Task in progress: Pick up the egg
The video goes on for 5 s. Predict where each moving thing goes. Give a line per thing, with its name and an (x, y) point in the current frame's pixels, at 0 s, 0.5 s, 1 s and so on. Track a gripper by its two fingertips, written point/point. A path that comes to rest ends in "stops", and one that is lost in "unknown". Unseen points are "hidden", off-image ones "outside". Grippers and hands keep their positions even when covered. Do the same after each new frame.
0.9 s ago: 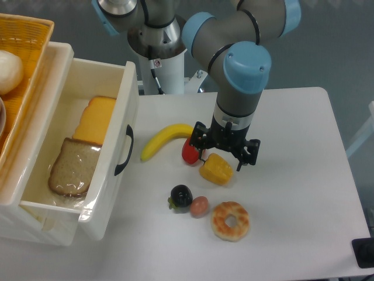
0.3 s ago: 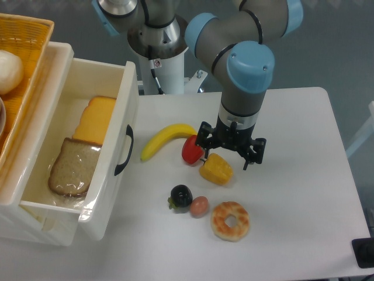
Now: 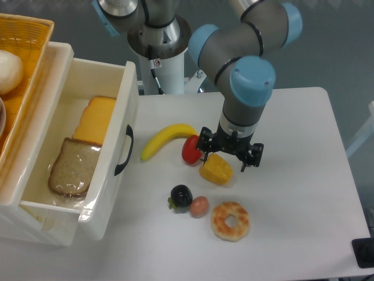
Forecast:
dark mangosteen with green stem: (181, 197) (181, 197) (181, 197) (181, 197) (180, 197) (178, 196) (171, 194) (167, 193) stops
gripper: (242, 168)/(208, 157) (237, 180)/(206, 169) (237, 202)/(206, 190) (231, 210)/(200, 198) (225, 214)/(196, 201) (220, 214)/(191, 201) (213, 212)/(185, 199) (207, 212)/(179, 197) (211, 212)/(184, 196) (210, 210)/(183, 194) (211, 208)/(187, 194)

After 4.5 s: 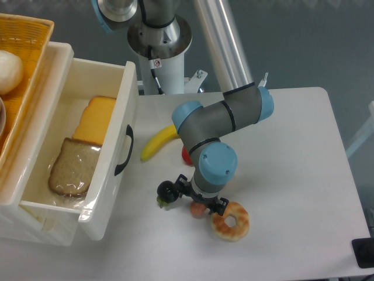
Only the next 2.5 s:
gripper: (210, 210)/(183, 194) (211, 208)/(187, 194) (209, 208)/(187, 195) (204, 207)/(191, 200) (199, 204)/(197, 203) (204, 203)/(204, 202)

